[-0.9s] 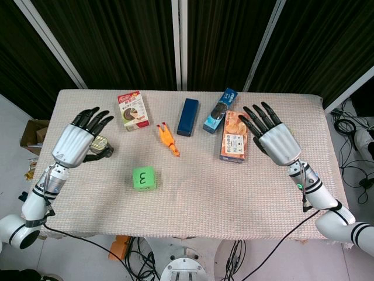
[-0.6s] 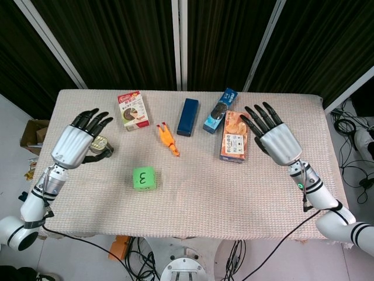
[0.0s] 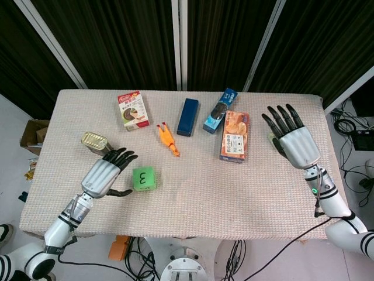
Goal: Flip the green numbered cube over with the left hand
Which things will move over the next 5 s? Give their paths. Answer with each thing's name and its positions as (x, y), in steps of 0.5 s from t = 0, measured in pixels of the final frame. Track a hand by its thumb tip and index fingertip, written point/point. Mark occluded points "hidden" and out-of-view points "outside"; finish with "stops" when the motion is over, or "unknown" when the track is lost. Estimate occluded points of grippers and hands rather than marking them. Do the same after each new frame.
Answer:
green numbered cube: (144, 179) (144, 179) (144, 179) (145, 176) (159, 177) (160, 175) (154, 177) (149, 178) (146, 179) stops
left robot hand: (132, 191)/(138, 156) (146, 192)/(148, 160) (151, 190)/(151, 159) (150, 185)/(156, 157) (160, 186)/(165, 158) (159, 182)/(160, 153) (152, 186)/(151, 157) (145, 189)/(147, 158) (141, 192)/(149, 160) (144, 192)/(159, 160) (146, 189)/(163, 158)
right robot hand: (273, 139)/(262, 114) (312, 154)/(310, 127) (322, 158)/(323, 131) (324, 159)/(326, 132) (319, 161)/(322, 133) (320, 159)/(322, 132) (317, 161)/(319, 133) (319, 160)/(322, 132) (328, 157)/(332, 129) (339, 155)/(346, 125) (338, 155)/(345, 126)

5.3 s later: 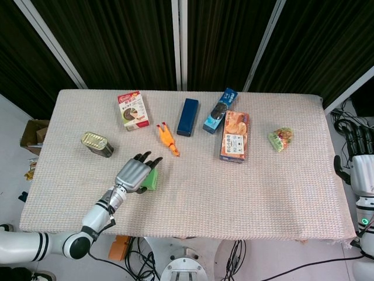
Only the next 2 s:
green numbered cube: (146, 179) (159, 175) (161, 167) (159, 175) (154, 174)
left robot hand: (147, 188)/(162, 157) (161, 186)/(170, 156) (160, 176)/(161, 146) (157, 184)/(158, 153) (150, 182)/(151, 150)
right robot hand: (337, 156)/(344, 127) (333, 158)/(340, 129) (329, 159)/(334, 130) stops

